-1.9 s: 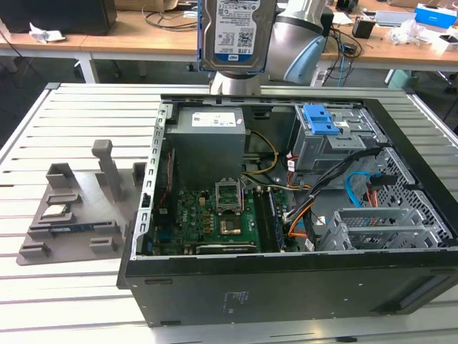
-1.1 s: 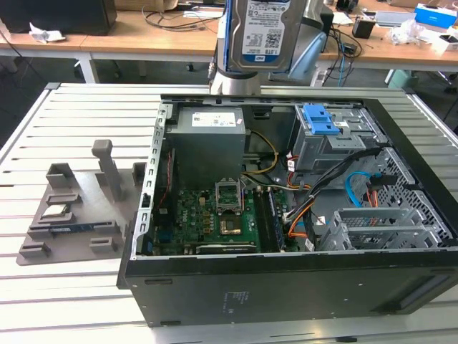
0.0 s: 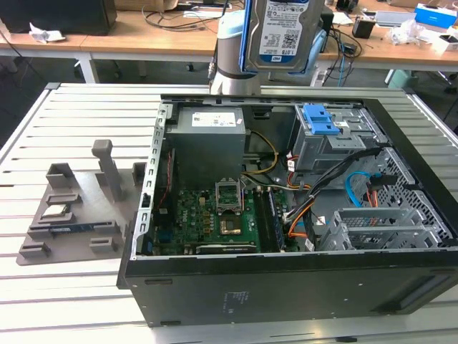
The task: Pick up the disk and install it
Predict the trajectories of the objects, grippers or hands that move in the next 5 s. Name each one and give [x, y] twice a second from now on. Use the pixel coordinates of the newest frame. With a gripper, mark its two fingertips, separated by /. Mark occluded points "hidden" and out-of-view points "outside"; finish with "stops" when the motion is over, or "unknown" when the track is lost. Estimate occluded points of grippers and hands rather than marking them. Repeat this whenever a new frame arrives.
hard disk in blue caddy: [283, 23] [285, 27] [287, 30] [288, 33] [290, 36] [291, 38] [292, 40] [294, 42] [295, 45] [296, 47] [298, 50]
black two-finger gripper: [281, 1]/[279, 0] [283, 5]/[280, 1] [284, 9]/[281, 3] [285, 11]/[282, 5] [287, 14]/[284, 7] [289, 16]/[286, 9] [290, 18]/[287, 11] [291, 20]/[288, 13] [293, 23]/[289, 15] [294, 25]/[291, 18] [296, 27]/[292, 20]

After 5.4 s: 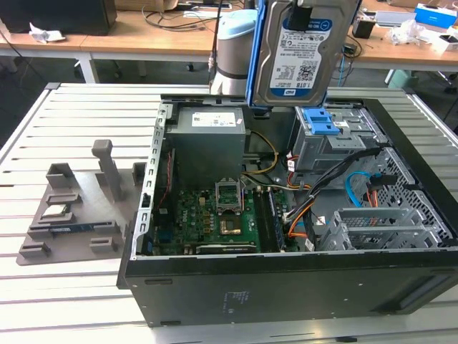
hard disk in blue caddy: [299, 52] [301, 54] [302, 56] [303, 59] [305, 61] [306, 64] [308, 67] [310, 71] [312, 76] [314, 86] [316, 98]
black two-finger gripper: [297, 29]/[293, 21] [299, 32]/[295, 24] [300, 35]/[296, 27] [301, 37]/[298, 29] [303, 40]/[299, 31] [304, 43]/[300, 34] [306, 46]/[302, 37] [308, 49]/[303, 40] [310, 54]/[306, 45] [312, 65]/[308, 55] [315, 78]/[309, 68]

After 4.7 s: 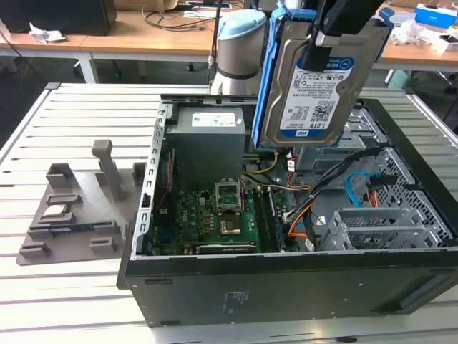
hard disk in blue caddy: [315, 90] [317, 103] [319, 116] [321, 125] [324, 137] [326, 150] [329, 162] [333, 175] [338, 186] [343, 199] [346, 207]
black two-finger gripper: [313, 70]/[308, 59] [315, 84]/[310, 73] [318, 97]/[313, 86] [319, 107]/[314, 95] [321, 120]/[316, 107] [324, 135]/[318, 121] [327, 147]/[321, 133] [332, 161]/[326, 145] [337, 173]/[330, 156] [342, 186]/[335, 168] [346, 195]/[338, 177]

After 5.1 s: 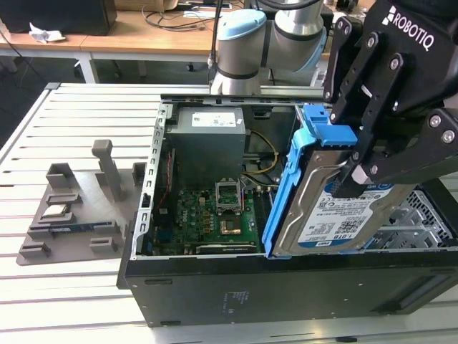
hard disk in blue caddy: [346, 209] [348, 208] [352, 201] [358, 190] [364, 184] [370, 179] [377, 175] [382, 172] [387, 171] [390, 169] [393, 168]
black two-finger gripper: [346, 196]/[339, 178] [348, 196]/[340, 178] [352, 189]/[344, 171] [358, 177]/[350, 161] [365, 171]/[357, 155] [372, 165]/[363, 150] [378, 161]/[370, 145] [385, 159]/[375, 143] [390, 157]/[380, 142] [393, 156]/[384, 140] [396, 156]/[386, 140]

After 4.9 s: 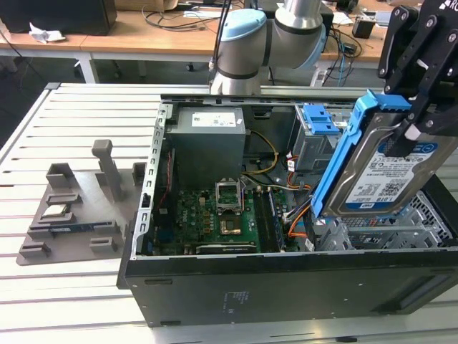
hard disk in blue caddy: [393, 168] [396, 169] [399, 169] [401, 169] [407, 169] [412, 168] [417, 168] [422, 167] [425, 168] [427, 170] [428, 172]
black two-finger gripper: [396, 156]/[386, 140] [399, 156]/[389, 140] [402, 156]/[392, 141] [405, 156]/[395, 141] [411, 156]/[400, 141] [416, 155]/[405, 140] [422, 155]/[411, 140] [427, 154]/[416, 139] [431, 155]/[419, 140] [433, 157]/[422, 142] [433, 160]/[422, 145]

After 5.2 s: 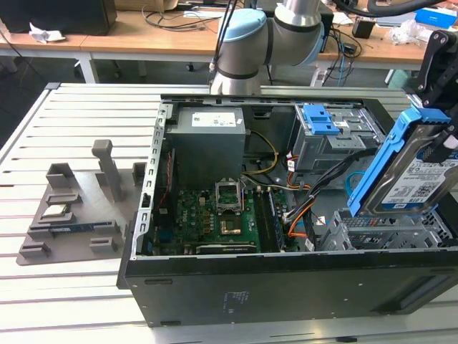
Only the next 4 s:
hard disk in blue caddy: [428, 173] [428, 173] [427, 174] [421, 176] [420, 179] [419, 182] [412, 190] [405, 198] [400, 204]
black two-finger gripper: [434, 161]/[422, 146] [434, 161]/[422, 146] [432, 162]/[421, 147] [426, 164]/[415, 149] [424, 167]/[413, 152] [423, 171]/[413, 156] [416, 180]/[406, 165] [408, 189]/[399, 175] [403, 195]/[394, 181]

